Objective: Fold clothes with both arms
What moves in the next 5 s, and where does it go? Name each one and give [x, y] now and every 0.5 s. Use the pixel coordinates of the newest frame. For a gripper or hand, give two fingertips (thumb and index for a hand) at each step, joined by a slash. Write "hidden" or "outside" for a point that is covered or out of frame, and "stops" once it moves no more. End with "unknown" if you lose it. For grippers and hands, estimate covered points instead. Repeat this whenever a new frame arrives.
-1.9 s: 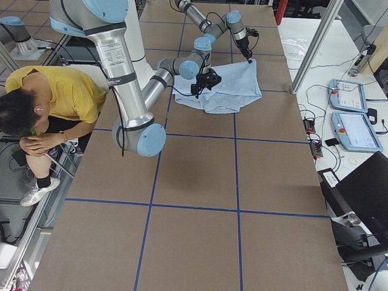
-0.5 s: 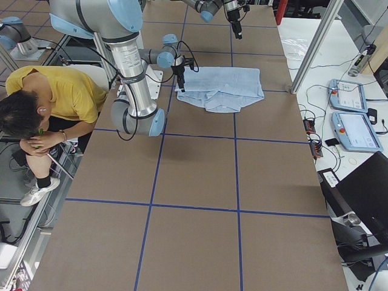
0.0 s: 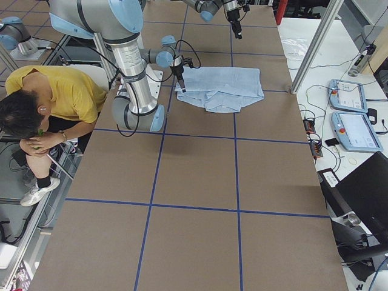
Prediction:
hand on the right: [31, 138]/[27, 142] [35, 136]/[29, 143] [39, 135]/[30, 143] stops
robot's left gripper: [237, 39]/[240, 40] [237, 39]/[240, 40] [237, 38]/[239, 38] [234, 34]/[237, 35] [232, 28]/[234, 29] [231, 28]/[233, 29] [231, 27]/[233, 28] stops
robot's right gripper: [183, 88]/[186, 94] [187, 95]/[191, 101] [185, 105]/[189, 112] [196, 95]/[199, 102] [203, 85]/[206, 92] [203, 90]/[206, 96] [208, 99]/[212, 106] [209, 102]/[213, 110] [204, 94]/[203, 104] [193, 87]/[185, 95] [184, 89]/[173, 95]

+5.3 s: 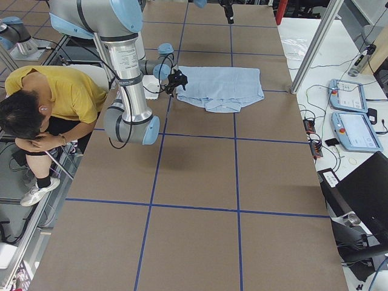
hand on the right: [38, 135]/[32, 142] [37, 136]/[30, 142] [37, 137]/[30, 143] [36, 139]/[30, 145] [35, 142]/[31, 148] [34, 144]/[32, 151] stops
robot's left gripper: [230, 24]/[232, 25] [230, 24]/[232, 24] [230, 24]/[232, 24] [230, 24]/[232, 24] [228, 25]/[231, 25] [208, 39]/[212, 39] [191, 54]/[196, 55] [185, 62]/[191, 65] [179, 66]/[184, 68] stops
robot's right gripper: [184, 90]/[174, 97] [186, 92]/[176, 98] [185, 93]/[176, 98] [182, 95]/[180, 96] [181, 93]/[181, 93] stops

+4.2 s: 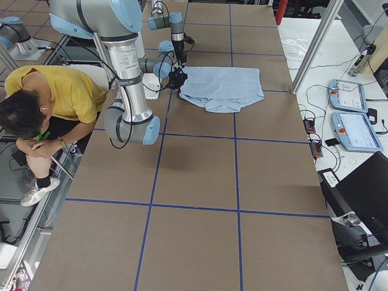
light blue shirt: [221, 88] [220, 88] [220, 88] [220, 87] [213, 85] [214, 87] [217, 89] [220, 89] [224, 88] [225, 88] [227, 87]
robot's left gripper: [179, 66]/[183, 68] [179, 67]/[183, 69] [181, 69]/[182, 69] [180, 65]/[180, 65] [175, 53]/[175, 53] [187, 46]/[187, 46] [212, 50]/[212, 50] [233, 53]/[233, 53] [242, 59]/[242, 59] [245, 58]/[249, 59] [245, 51]/[249, 52]
robot's right gripper: [180, 92]/[180, 92] [180, 92]/[180, 92] [180, 92]/[180, 92] [179, 90]/[179, 90] [173, 79]/[173, 79] [187, 73]/[187, 73] [214, 77]/[213, 77] [233, 80]/[233, 80] [241, 87]/[241, 87] [255, 88]/[247, 95] [261, 92]/[252, 102]

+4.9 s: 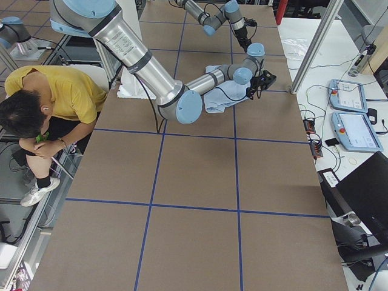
robot's left gripper: [246, 52]/[250, 54] [238, 34]/[238, 36] [233, 13]/[231, 16] outside/[229, 3] outside outside outside outside outside outside outside
robot's right gripper: [261, 90]/[252, 99] [259, 108]/[252, 120] [242, 133]/[239, 148] [219, 165]/[219, 184] [210, 172]/[212, 192] [208, 179]/[209, 199] [210, 180]/[210, 201] [209, 181]/[209, 201] stops

